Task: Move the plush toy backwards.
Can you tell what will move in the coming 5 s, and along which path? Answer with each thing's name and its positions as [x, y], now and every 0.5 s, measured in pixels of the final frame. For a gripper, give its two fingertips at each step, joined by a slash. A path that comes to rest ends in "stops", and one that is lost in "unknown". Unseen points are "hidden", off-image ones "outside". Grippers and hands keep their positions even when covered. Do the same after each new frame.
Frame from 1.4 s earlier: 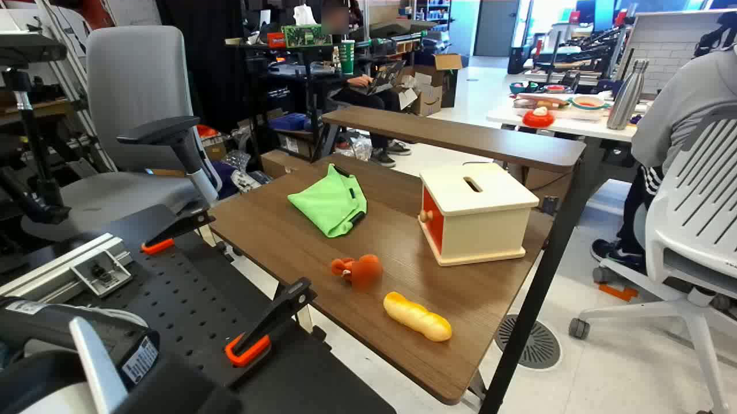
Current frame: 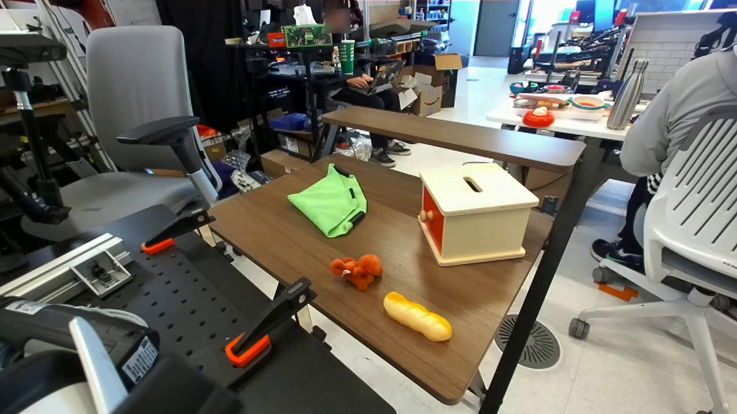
gripper: outside outside [353, 90]/[290, 96] [377, 188]/[320, 176] [373, 254]/[318, 235] [381, 279]/[327, 262] [384, 285]/[335, 271] [372, 288]/[352, 283] [373, 277]/[373, 276] [387, 273]/[368, 269] [388, 253]/[343, 245]

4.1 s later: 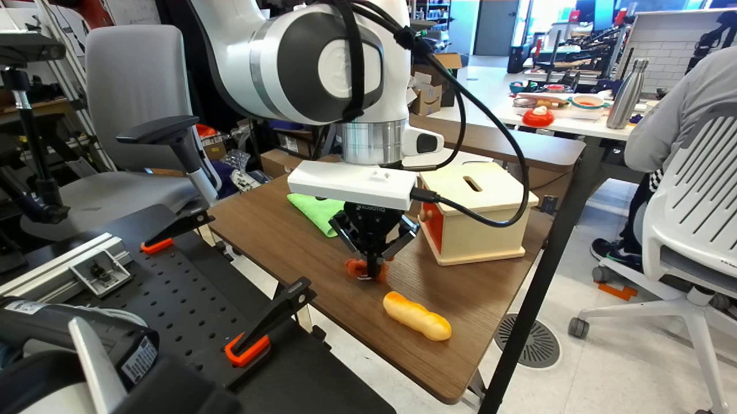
orange plush toy: [366, 269] [365, 265] [363, 261] [362, 261] [366, 261] [366, 243] [360, 192] [368, 145] [385, 148] [393, 177] [392, 186]
gripper: [374, 276]/[374, 275] [388, 271]/[366, 266] [389, 250]/[341, 242] [383, 254]/[354, 248] [381, 260]/[376, 259] [380, 250]/[376, 249] [371, 185]/[368, 185] [381, 132]/[377, 133] [397, 144]/[394, 144] [405, 178]/[402, 178] [409, 189]/[398, 188]

